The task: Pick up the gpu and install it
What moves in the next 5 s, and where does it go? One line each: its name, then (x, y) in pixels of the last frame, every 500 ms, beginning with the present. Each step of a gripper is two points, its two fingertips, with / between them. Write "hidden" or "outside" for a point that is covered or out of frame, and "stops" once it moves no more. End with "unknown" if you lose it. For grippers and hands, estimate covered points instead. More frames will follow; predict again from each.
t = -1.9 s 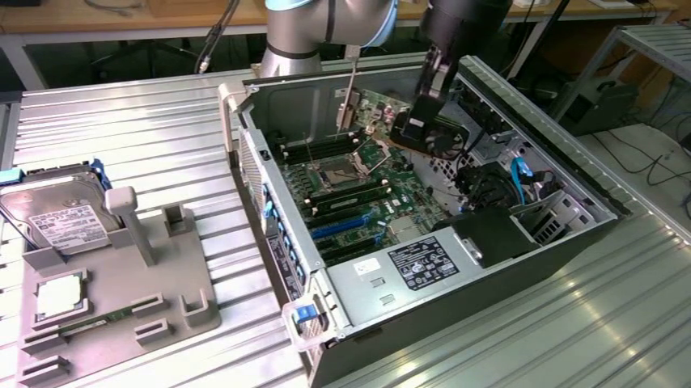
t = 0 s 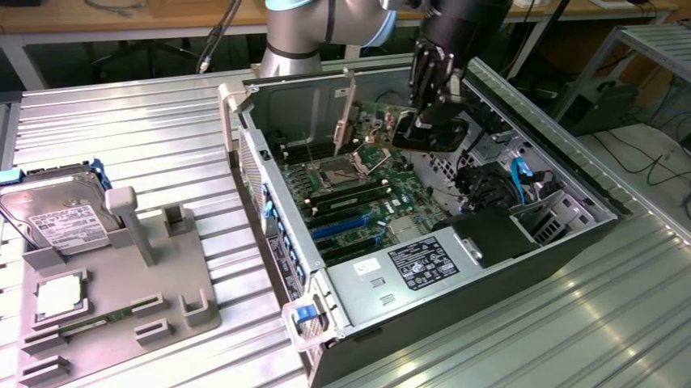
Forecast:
graphics card with black fan: (401, 127) (400, 128) (399, 128) (399, 131) (399, 134) (398, 137) (397, 143) (396, 148) (394, 152) (382, 157) (380, 160)
gripper: (411, 127)/(414, 136) (411, 127)/(415, 137) (409, 125)/(414, 134) (409, 127)/(414, 136) (409, 129)/(415, 138) (408, 133)/(414, 142) (405, 138)/(412, 147) (404, 143)/(410, 152) (402, 148)/(408, 157) (391, 153)/(397, 162) (388, 156)/(394, 165)

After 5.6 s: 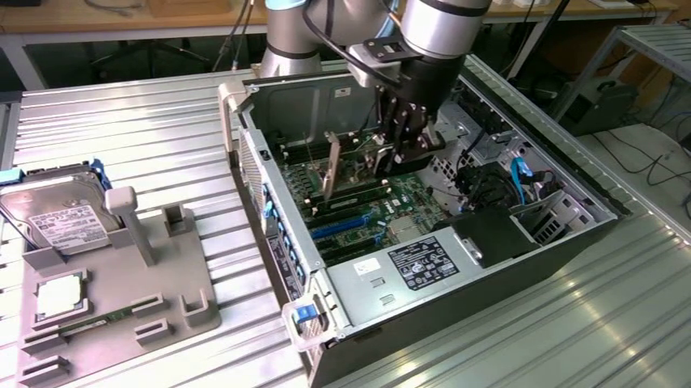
graphics card with black fan: (378, 162) (370, 167) (363, 173) (357, 182) (351, 192) (346, 201) (340, 210) stops
gripper: (386, 159)/(392, 168) (381, 163)/(386, 173) (372, 169)/(377, 178) (357, 191)/(362, 201) (353, 200)/(358, 210) (343, 207)/(348, 217) stops

